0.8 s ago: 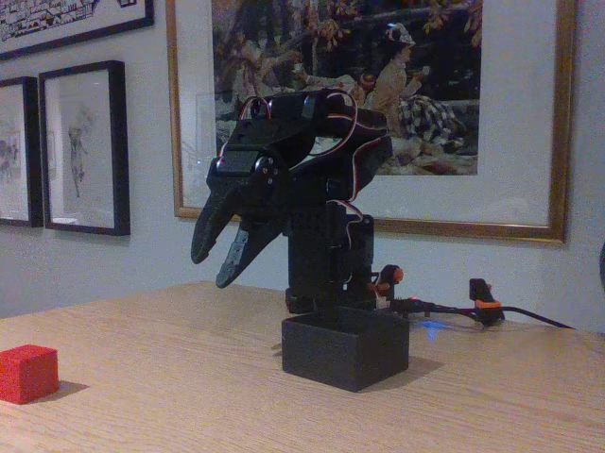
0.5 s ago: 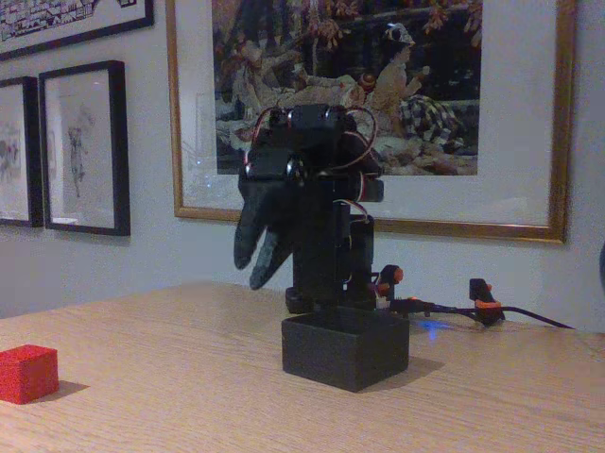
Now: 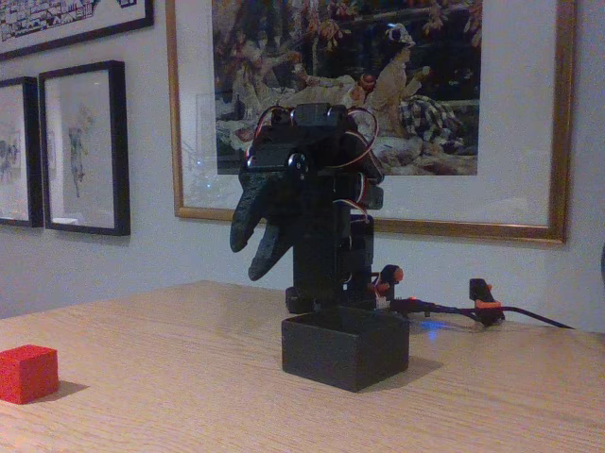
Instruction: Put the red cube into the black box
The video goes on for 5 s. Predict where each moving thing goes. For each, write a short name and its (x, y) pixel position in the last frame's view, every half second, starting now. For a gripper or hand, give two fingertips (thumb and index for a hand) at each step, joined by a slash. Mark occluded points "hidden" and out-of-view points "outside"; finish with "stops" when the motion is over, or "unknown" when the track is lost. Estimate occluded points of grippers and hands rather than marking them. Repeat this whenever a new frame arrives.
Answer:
red cube: (26, 374) (26, 374) (26, 374) (26, 374) (26, 374) (26, 374) (27, 371) (28, 368) (119, 310) (233, 238) (307, 225)
black robot gripper: (234, 251)/(252, 279) (208, 202)/(234, 228) (143, 257)/(177, 273) (43, 276)/(102, 294) (23, 304)/(84, 321) (4, 332)/(66, 348) (1, 353)/(59, 360) (3, 371)/(56, 367) (104, 317)/(139, 315) (229, 246)/(244, 248) (314, 233)/(305, 238)
human hand: outside outside outside outside outside (601, 347)/(567, 278) (600, 352)/(562, 292) (600, 358)/(554, 308) outside outside outside

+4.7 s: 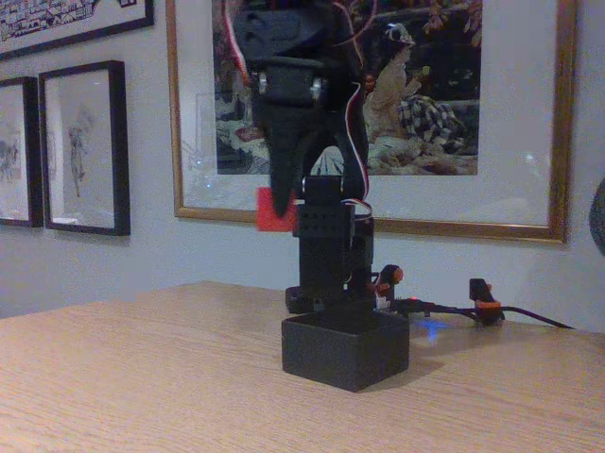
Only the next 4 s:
red cube: (278, 210) (326, 236) (373, 262) (347, 293) (338, 311) (352, 347) stops
black robot gripper: (280, 217)/(286, 221) (337, 243)/(318, 250) (394, 269)/(349, 279) (371, 301)/(323, 306) (360, 324)/(320, 323) (364, 321)/(324, 323) (315, 293)/(296, 307) (266, 265)/(268, 291) (217, 237)/(239, 275)

